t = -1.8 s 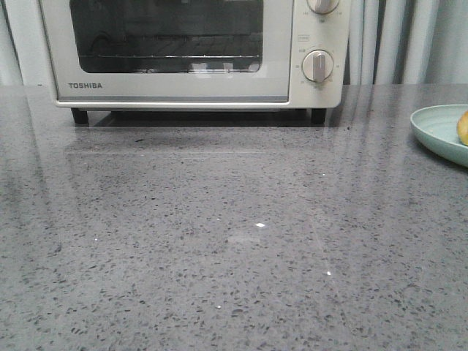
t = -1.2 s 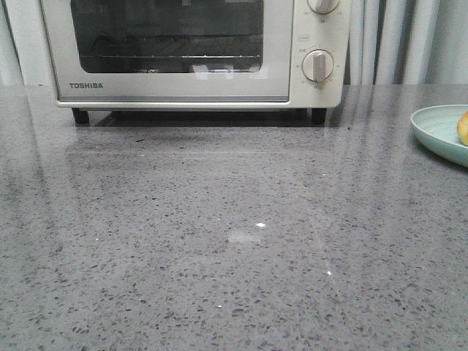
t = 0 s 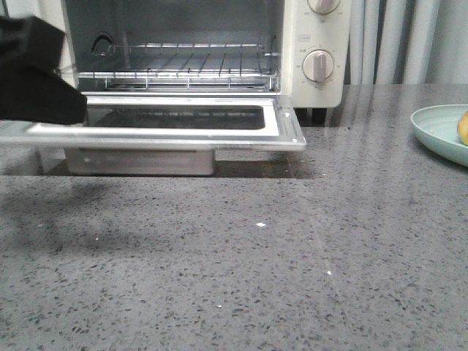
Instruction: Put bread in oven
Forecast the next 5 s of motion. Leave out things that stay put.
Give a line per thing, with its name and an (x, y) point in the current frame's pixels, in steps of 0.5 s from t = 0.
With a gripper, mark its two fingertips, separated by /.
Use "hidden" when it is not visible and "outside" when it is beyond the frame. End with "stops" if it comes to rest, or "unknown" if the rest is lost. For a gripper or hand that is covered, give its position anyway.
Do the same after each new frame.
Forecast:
golden croissant bread: (464, 129) (464, 129) (464, 129) (464, 129) (464, 129) (464, 128) (466, 122) (446, 92) (410, 46) (374, 1) (298, 17)

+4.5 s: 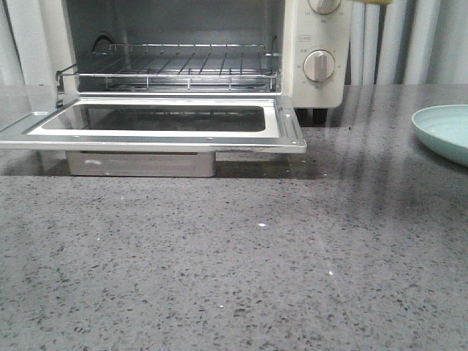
golden croissant bread: (374, 1) (298, 17) (222, 34) (178, 48) (179, 51) (175, 40) (176, 44) (178, 50) stops
right gripper: outside outside outside (171, 44)/(181, 34) (167, 50)/(180, 38) (161, 39)/(177, 26) (155, 39)/(182, 16) (150, 49)/(184, 19) (132, 41)/(165, 12) outside outside

